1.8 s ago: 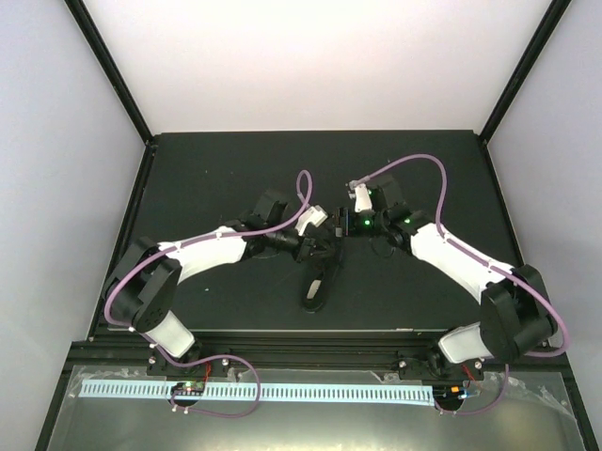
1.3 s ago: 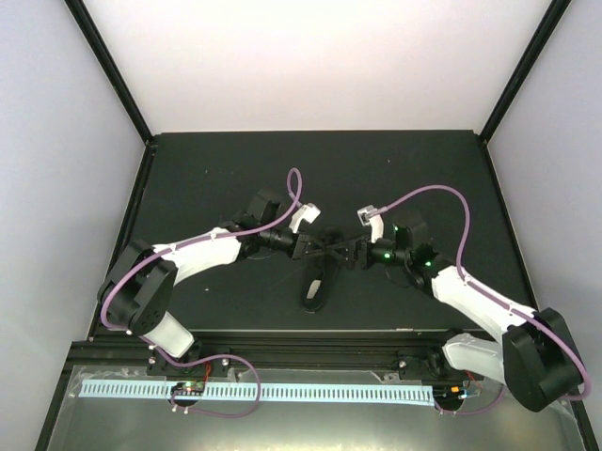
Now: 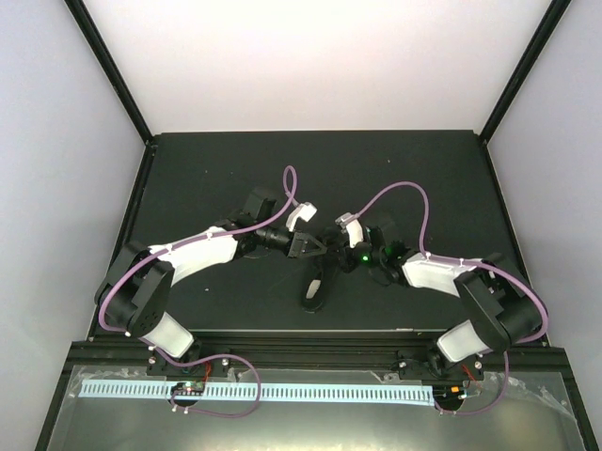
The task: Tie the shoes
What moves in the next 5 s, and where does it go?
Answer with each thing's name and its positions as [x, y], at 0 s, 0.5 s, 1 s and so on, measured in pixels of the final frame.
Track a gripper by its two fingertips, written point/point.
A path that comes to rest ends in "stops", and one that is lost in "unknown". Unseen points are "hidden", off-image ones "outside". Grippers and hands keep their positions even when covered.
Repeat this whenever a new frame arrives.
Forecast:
left gripper: [326, 248]/[325, 251] [324, 245]/[323, 249] [324, 249]/[323, 252] [325, 251]/[324, 254] [326, 252]/[325, 255] [324, 249]/[323, 252] [326, 247]/[325, 250] [325, 245]/[324, 248] [322, 250]/[321, 256] [318, 258]/[317, 266] [317, 263]/[315, 273]
right gripper: [330, 252]/[331, 256] [351, 255]/[351, 260] [358, 267]/[358, 271] [335, 248]/[337, 259] [316, 238]/[319, 250] [315, 256]/[318, 264] stops

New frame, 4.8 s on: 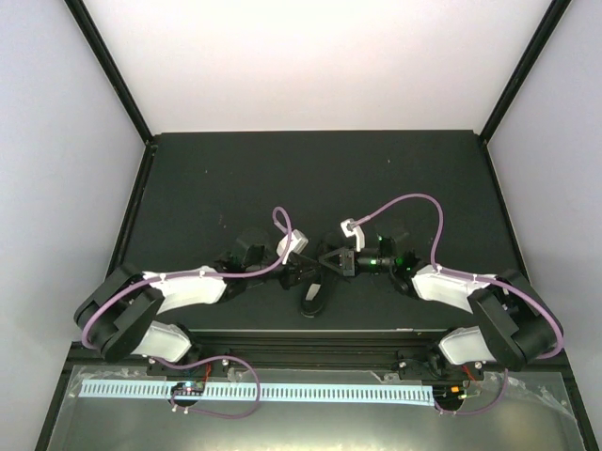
left gripper: [316, 263]/[314, 273] [319, 264]/[317, 273] [321, 266]/[319, 272] [320, 267]/[318, 272] [313, 268]/[312, 272] [301, 270]/[300, 273] [300, 259]/[298, 263] [292, 259]/[290, 263] [293, 255]/[291, 258] [294, 251]/[293, 254] [276, 255]/[275, 259]
right gripper: [319, 258]/[319, 261] [318, 258]/[319, 261] [319, 257]/[319, 260] [319, 256]/[319, 258] [319, 257]/[320, 261] [324, 267]/[325, 271] [339, 273]/[339, 276] [342, 276]/[343, 280] [343, 273]/[343, 277] [351, 269]/[351, 273] [373, 269]/[373, 273]

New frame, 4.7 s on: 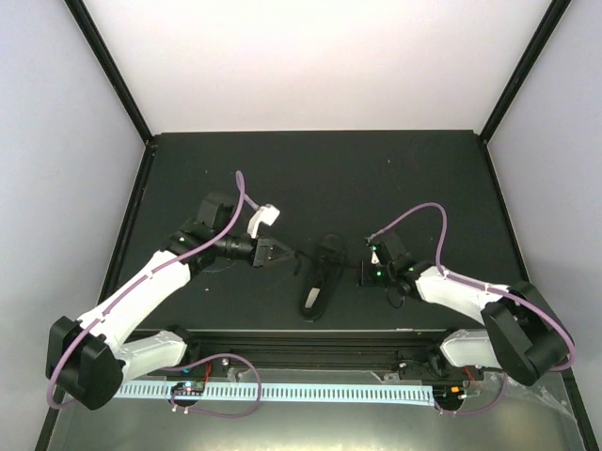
black shoelace: [323, 263] [323, 265] [346, 269] [350, 269] [345, 271] [343, 271] [334, 263] [337, 268] [343, 269] stops
left gripper: [294, 252]/[293, 255] [260, 258]/[259, 262] [245, 257]/[243, 265] [303, 256]/[297, 265] [306, 266]/[292, 277] [301, 261]/[289, 273] [259, 250]/[257, 255] [252, 254]/[251, 258] [279, 262]/[276, 272] [296, 270]/[287, 281] [305, 272]/[293, 283]
right gripper: [357, 267]/[357, 271] [387, 272]/[388, 275] [414, 275]/[416, 279] [407, 275]/[408, 279] [399, 270]/[401, 274] [397, 271]/[399, 274] [416, 271]/[418, 274] [429, 277]/[430, 281] [425, 274]/[426, 277] [421, 269]/[421, 273] [417, 266]/[418, 270]

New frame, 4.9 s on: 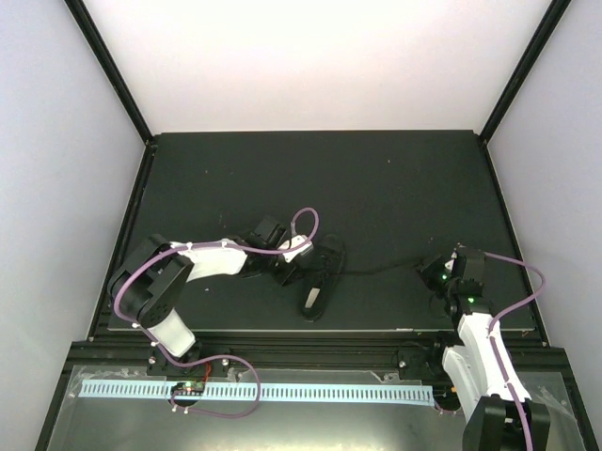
black shoelace: [347, 269] [347, 266] [324, 248] [315, 251] [317, 261] [317, 263] [315, 264] [310, 265] stops
left gripper: [305, 272]/[292, 284] [307, 269]/[300, 277] [314, 271]/[310, 277] [316, 272]/[314, 277] [315, 272]/[313, 276] [315, 272]/[313, 276] [312, 269]/[307, 275] [306, 261]/[294, 273] [303, 259]/[290, 272] [301, 259]/[289, 271] [299, 257]/[289, 267]
right gripper: [417, 267]/[418, 271] [418, 261]/[419, 264] [351, 219]/[351, 223] [322, 232]/[322, 238] [321, 259]/[323, 266] [318, 264]/[320, 270] stops

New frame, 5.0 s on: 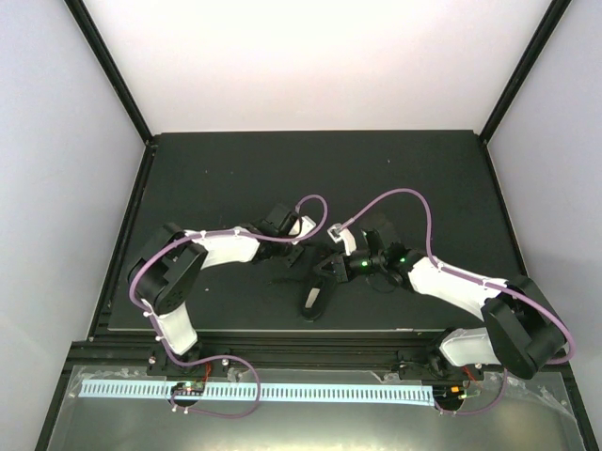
black shoelace: [308, 264] [308, 264] [314, 278] [328, 281] stops
left gripper: [299, 256]/[289, 267] [280, 275]/[277, 279] [306, 301]/[304, 305] [334, 303]/[330, 311] [299, 287]/[294, 299] [310, 274]/[303, 283] [314, 273]/[308, 281] stops
right gripper: [316, 267]/[317, 271] [321, 264]/[322, 268] [322, 263]/[323, 267] [323, 263]/[324, 267] [323, 263]/[324, 267] [323, 263]/[324, 267] [323, 263]/[324, 267] [323, 263]/[324, 267] [328, 278]/[331, 285] [328, 293]/[331, 300] [335, 291]/[337, 296]

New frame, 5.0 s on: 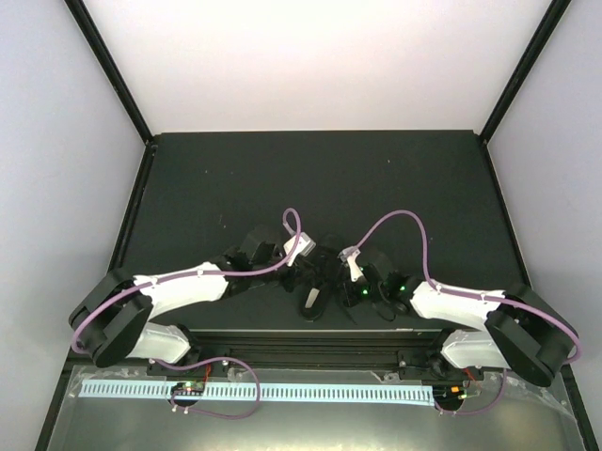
left gripper: [312, 276]/[309, 281] [309, 294]/[306, 299] [301, 300]/[298, 304] [306, 276]/[303, 284] [313, 276]/[308, 285] [315, 278]/[310, 287] [315, 278]/[310, 286] [313, 275]/[309, 282] [312, 275]/[308, 283] [310, 276]/[307, 283] [307, 279]/[305, 284]
right gripper: [336, 290]/[338, 296] [340, 276]/[340, 282] [341, 280]/[342, 286] [342, 285]/[343, 290] [341, 286]/[342, 291] [339, 285]/[340, 291] [337, 282]/[338, 287] [329, 274]/[330, 280] [326, 277]/[327, 282] [323, 279]/[324, 285] [320, 283]/[321, 289]

